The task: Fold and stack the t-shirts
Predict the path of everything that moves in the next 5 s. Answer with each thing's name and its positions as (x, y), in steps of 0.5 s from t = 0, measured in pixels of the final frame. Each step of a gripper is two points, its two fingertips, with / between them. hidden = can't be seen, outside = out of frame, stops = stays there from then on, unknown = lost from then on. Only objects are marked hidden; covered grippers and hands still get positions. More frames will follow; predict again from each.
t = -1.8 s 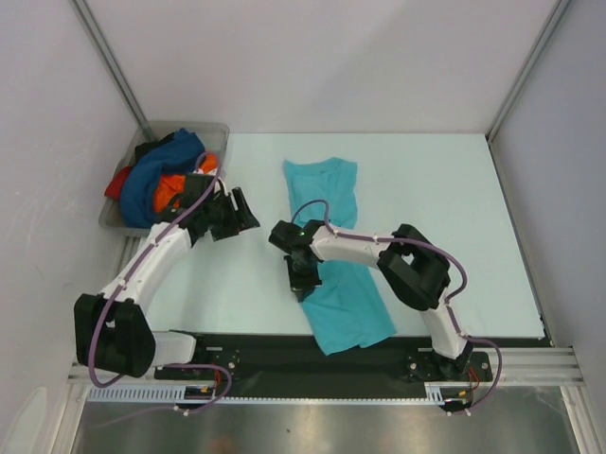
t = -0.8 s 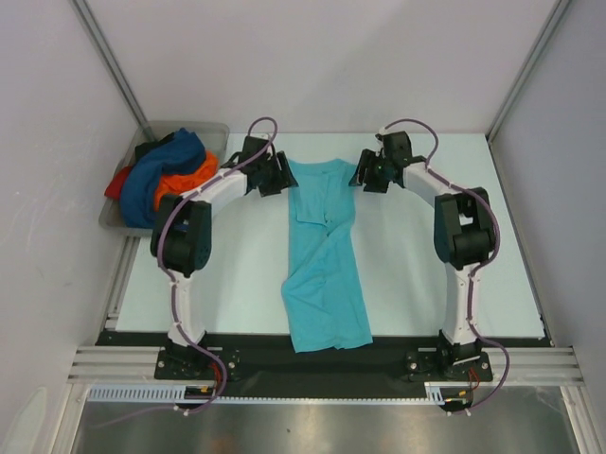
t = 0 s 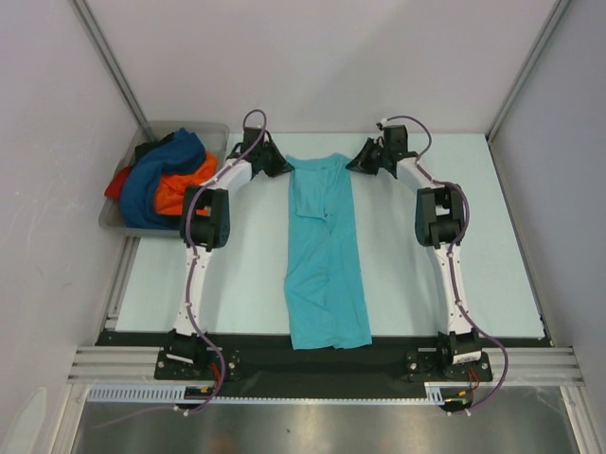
turquoise t-shirt: (326, 255) (327, 246) (327, 246) (327, 246) (327, 246) (327, 246) (326, 247) (325, 251) (323, 248) (321, 232) (320, 218)
robot's left gripper: (293, 169)/(293, 169) (285, 161)/(293, 154) (273, 201)/(288, 198) (276, 308)/(289, 306) (288, 322)/(301, 319) (293, 326)/(304, 323) (295, 328)/(295, 328) (288, 339)/(288, 339) (284, 334)/(284, 334) (283, 273)/(283, 273) (288, 228)/(288, 228)
robot's right gripper: (348, 168)/(348, 168) (349, 155)/(355, 159) (399, 181)/(418, 193) (378, 284)/(392, 291) (368, 319)/(380, 326) (365, 324)/(376, 329) (371, 330)/(371, 330) (372, 337)/(372, 337) (364, 339)/(364, 339) (356, 275)/(356, 275) (355, 226)/(355, 226)

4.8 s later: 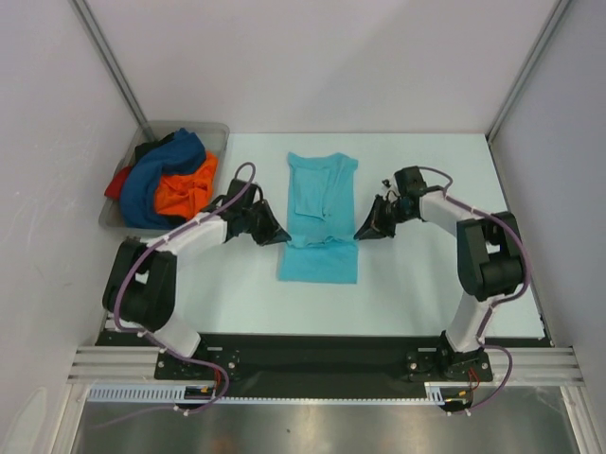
turquoise t-shirt: (320, 219) (320, 216) (320, 215) (320, 215) (320, 215) (320, 215) (320, 215) (320, 215) (321, 215) (323, 222) (325, 240)
robot's left gripper: (289, 238)/(289, 238) (292, 218)/(292, 218) (281, 212)/(288, 207) (284, 237)/(292, 235) (267, 288)/(280, 278) (278, 282)/(284, 269) (282, 277)/(285, 263) (286, 274)/(288, 260) (285, 271)/(286, 265) (287, 261)/(287, 261) (286, 302)/(286, 302)
robot's right gripper: (356, 238)/(356, 238) (352, 220)/(352, 220) (359, 203)/(363, 207) (350, 231)/(360, 234) (358, 279)/(368, 288) (355, 268)/(361, 281) (349, 264)/(352, 274) (353, 269)/(353, 269) (354, 268)/(354, 268) (359, 275)/(359, 275) (363, 299)/(363, 299)

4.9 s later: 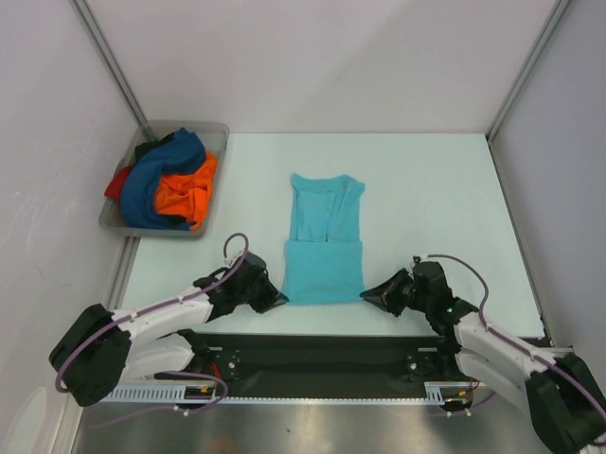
turquoise t-shirt: (325, 240) (326, 234) (326, 229) (327, 222) (330, 220) (330, 214) stops
robot's left gripper: (286, 299)/(286, 299) (287, 309)/(287, 309) (290, 228)/(290, 228) (294, 190)/(294, 190) (301, 187)/(301, 187) (300, 180)/(303, 178) (277, 178)/(288, 174) (313, 195)/(318, 191) (310, 183)/(314, 179) (299, 163)/(309, 156) (291, 208)/(304, 205)
robot's right gripper: (362, 295)/(362, 295) (370, 318)/(370, 318) (366, 243)/(366, 243) (361, 198)/(361, 198) (365, 191)/(365, 191) (365, 184)/(367, 187) (380, 169)/(386, 177) (336, 194)/(336, 194) (353, 182)/(353, 182) (378, 167)/(385, 177) (377, 182)/(392, 192)

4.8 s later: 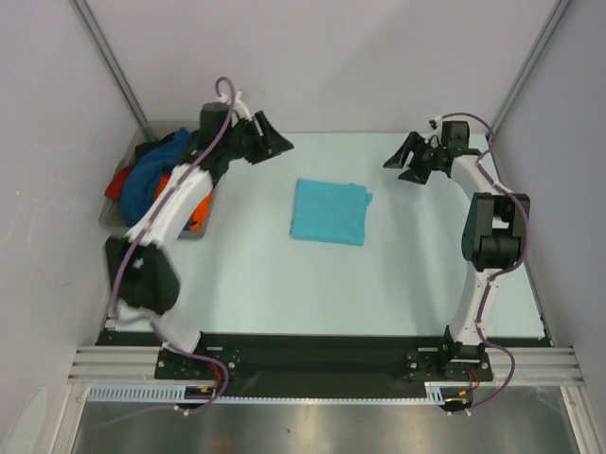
turquoise t-shirt: (329, 212) (329, 212) (329, 212) (329, 212) (329, 212) (355, 200) (391, 185) (424, 173) (453, 164) (458, 162) (463, 160)
robot's left gripper: (280, 154)/(293, 148) (280, 256)/(294, 252) (274, 253)/(289, 247) (267, 247)/(283, 242) (259, 244)/(279, 242) (247, 242)/(270, 245) (253, 259)/(277, 265) (253, 257)/(276, 261) (253, 252)/(273, 254) (258, 246)/(276, 245) (246, 253)/(266, 250)
robot's right gripper: (384, 168)/(398, 178) (370, 184)/(385, 192) (356, 196)/(370, 202) (355, 199)/(370, 204) (353, 200)/(359, 202) (374, 193)/(374, 193) (430, 176)/(430, 176) (482, 149)/(482, 149) (481, 148)/(481, 148) (481, 145)/(497, 143) (468, 139)/(499, 139)

